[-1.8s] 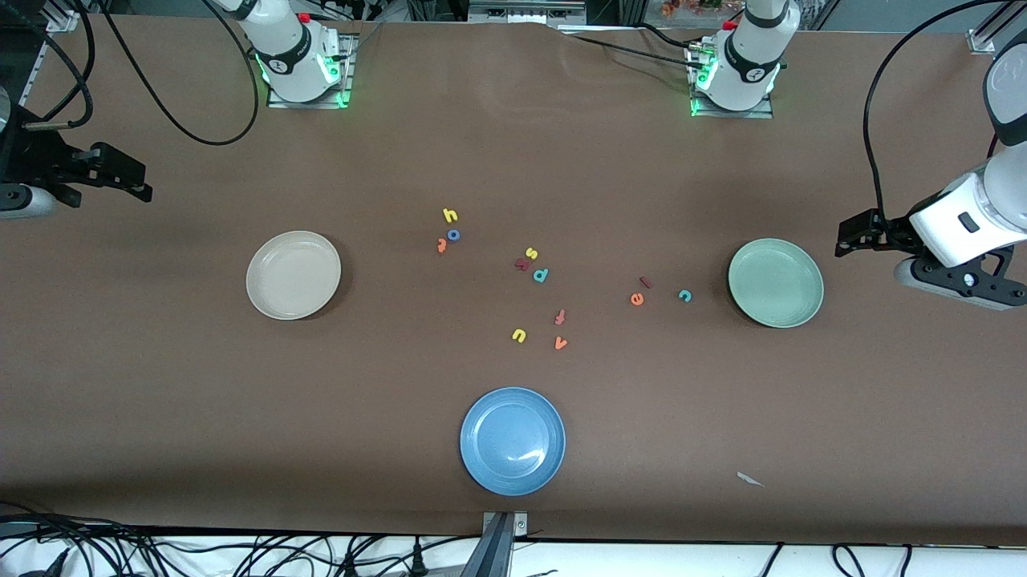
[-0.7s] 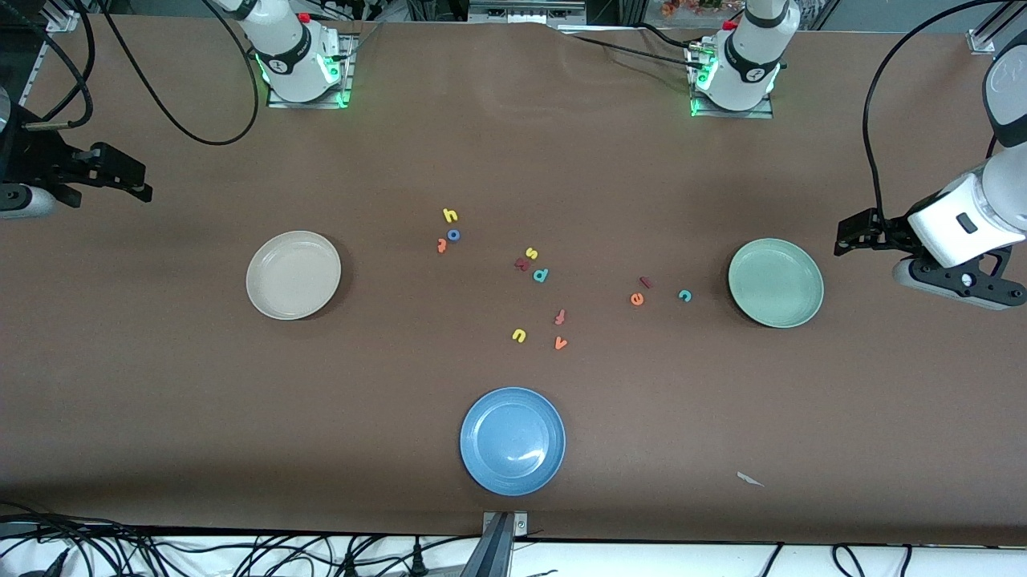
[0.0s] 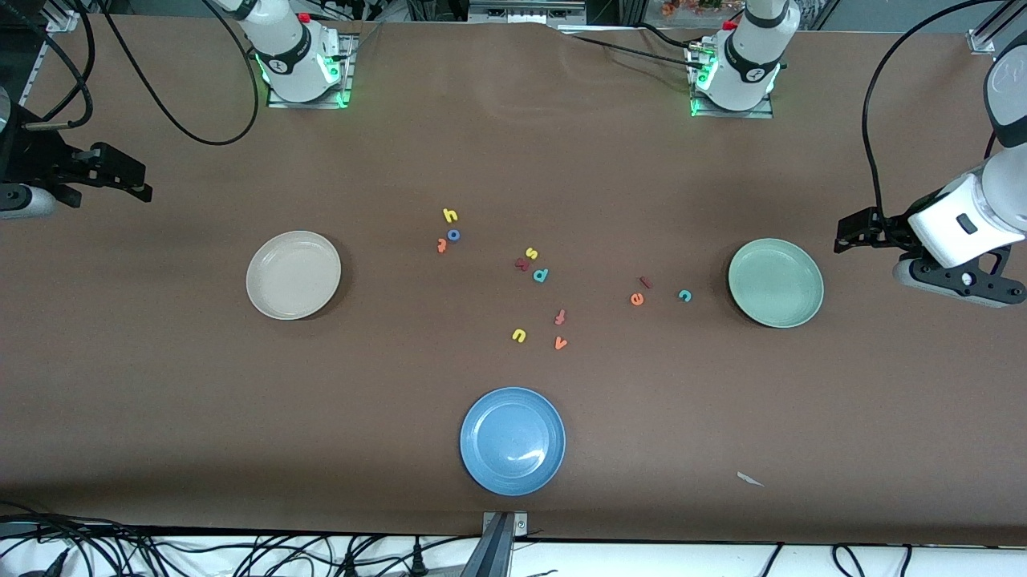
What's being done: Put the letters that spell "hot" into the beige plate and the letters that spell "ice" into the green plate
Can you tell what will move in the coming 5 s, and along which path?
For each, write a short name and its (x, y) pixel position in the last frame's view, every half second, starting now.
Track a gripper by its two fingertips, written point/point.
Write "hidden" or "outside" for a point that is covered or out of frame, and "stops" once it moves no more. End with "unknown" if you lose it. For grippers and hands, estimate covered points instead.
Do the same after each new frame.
robot's left gripper: (837, 247)/(896, 262) (838, 247)/(897, 262) (836, 248)/(895, 262) (825, 251)/(883, 264) (823, 252)/(881, 264) (761, 276)/(814, 283) (714, 298)/(761, 300) (689, 305)/(732, 304) (684, 305)/(722, 303) (672, 298)/(707, 298) (672, 296)/(707, 296)
robot's right gripper: (82, 201)/(147, 196) (82, 201)/(147, 196) (82, 201)/(147, 196) (82, 201)/(147, 196) (82, 201)/(147, 196) (82, 201)/(147, 196) (81, 201)/(146, 196) (78, 201)/(142, 197) (74, 200)/(138, 197) (73, 203)/(137, 200) (117, 217)/(179, 210)

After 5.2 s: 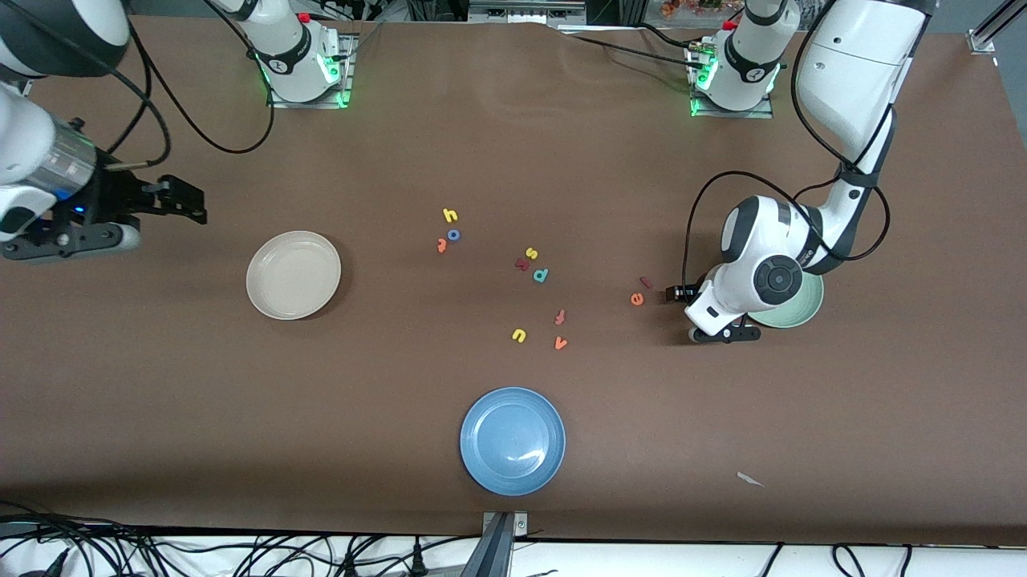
robot's right gripper: (142, 227)/(203, 219) (204, 249)/(263, 241) (250, 258)/(304, 254) (319, 254)/(369, 255) (366, 255)/(412, 258) (379, 255)/(425, 257) (403, 260)/(445, 265) (416, 260)/(456, 265) (418, 254)/(457, 258) (429, 248)/(460, 252) (432, 249)/(451, 251)

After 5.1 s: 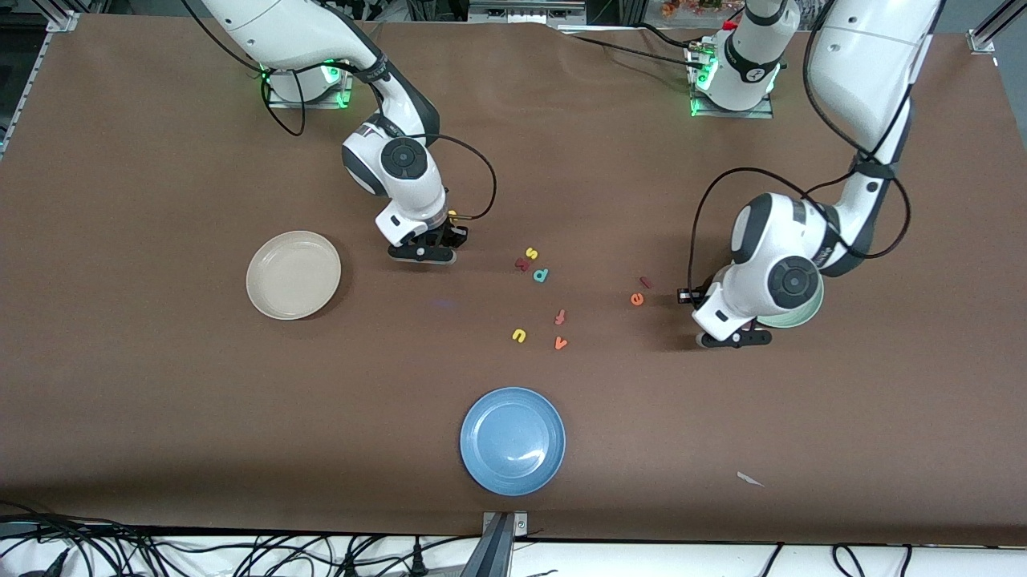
teal letter c: hidden (756, 289) (804, 284) (803, 280) (793, 280) hidden (791, 276) stops
robot's left gripper: (686, 298)/(699, 297) (752, 292)/(765, 292) (801, 285)/(814, 287) (797, 280)/(809, 282) (776, 286)/(815, 295) (684, 277)/(729, 273) (641, 273)/(678, 255) (632, 276)/(659, 259) (633, 280)/(657, 263) stops
robot's right gripper: (434, 250)/(448, 251) (432, 252)/(440, 252) (345, 264)/(354, 264) (292, 266)/(303, 265) (278, 261)/(319, 257) (314, 257)/(356, 252) (393, 241)/(433, 239) (422, 234)/(461, 234) (430, 234)/(466, 235) (431, 235)/(465, 236) (438, 237)/(465, 237)

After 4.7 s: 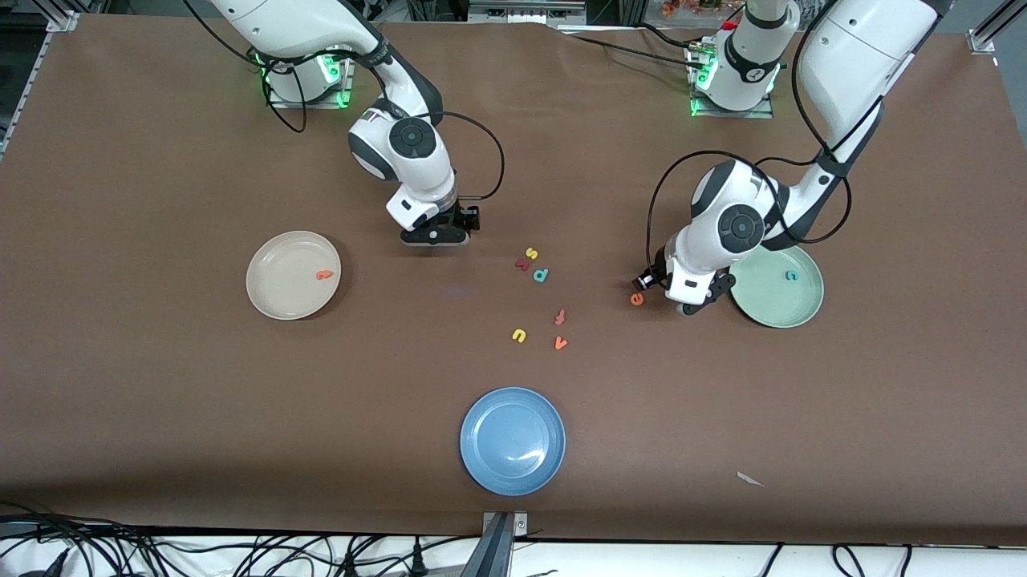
robot's left gripper: (636, 282)/(655, 269) (635, 282)/(652, 271) (638, 281)/(650, 273) (639, 281)/(649, 275) (641, 281)/(647, 277) (650, 286)/(654, 284) (724, 284)/(728, 282) (779, 284)/(784, 283) (763, 289)/(790, 286) (713, 309)/(756, 298) (636, 325)/(673, 309)
robot's right gripper: (434, 235)/(467, 235) (442, 238)/(461, 238) (445, 240)/(456, 240) (403, 256)/(416, 256) (311, 265)/(324, 263) (286, 266)/(319, 261) (326, 250)/(369, 248) (399, 227)/(440, 228) (433, 219)/(472, 219) stops

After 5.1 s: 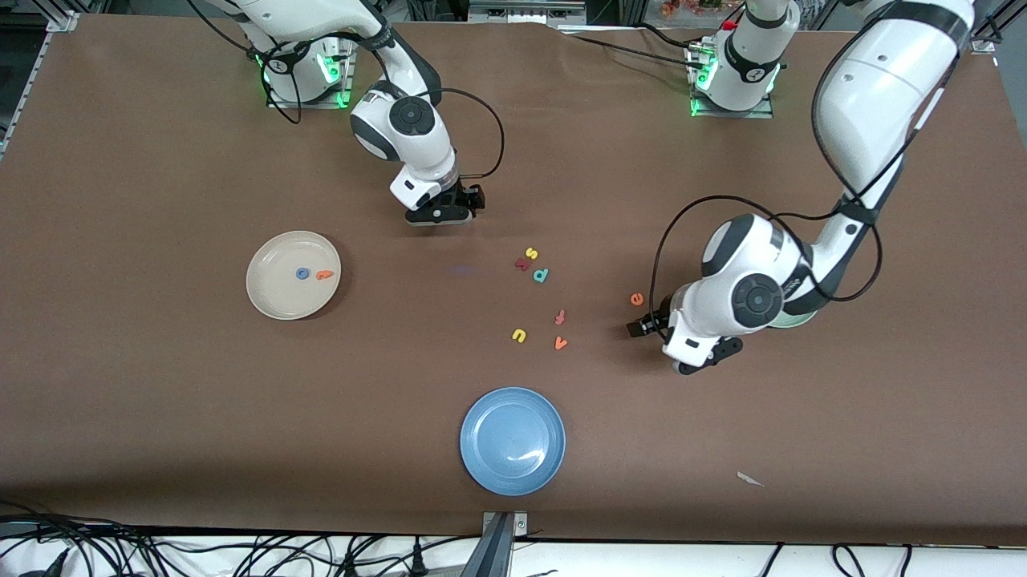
orange letter e: (637, 298) (637, 298) (637, 298) hidden hidden hidden hidden (767, 274) stops
robot's left gripper: (632, 325)/(669, 309) (618, 315)/(650, 304) (623, 305)/(653, 298) (624, 302)/(647, 297) (629, 300)/(641, 298) (661, 299)/(674, 296) (749, 274)/(763, 274) (772, 266)/(785, 267) (769, 269)/(806, 273) (823, 267)/(877, 270) (848, 258)/(908, 261)
robot's right gripper: (437, 217)/(473, 215) (437, 217)/(469, 214) (444, 218)/(461, 217) (446, 220)/(457, 219) (381, 245)/(393, 243) (309, 261)/(321, 258) (291, 260)/(326, 253) (272, 260)/(319, 253) (222, 251)/(277, 248) (148, 233)/(207, 228) (112, 216)/(174, 212)

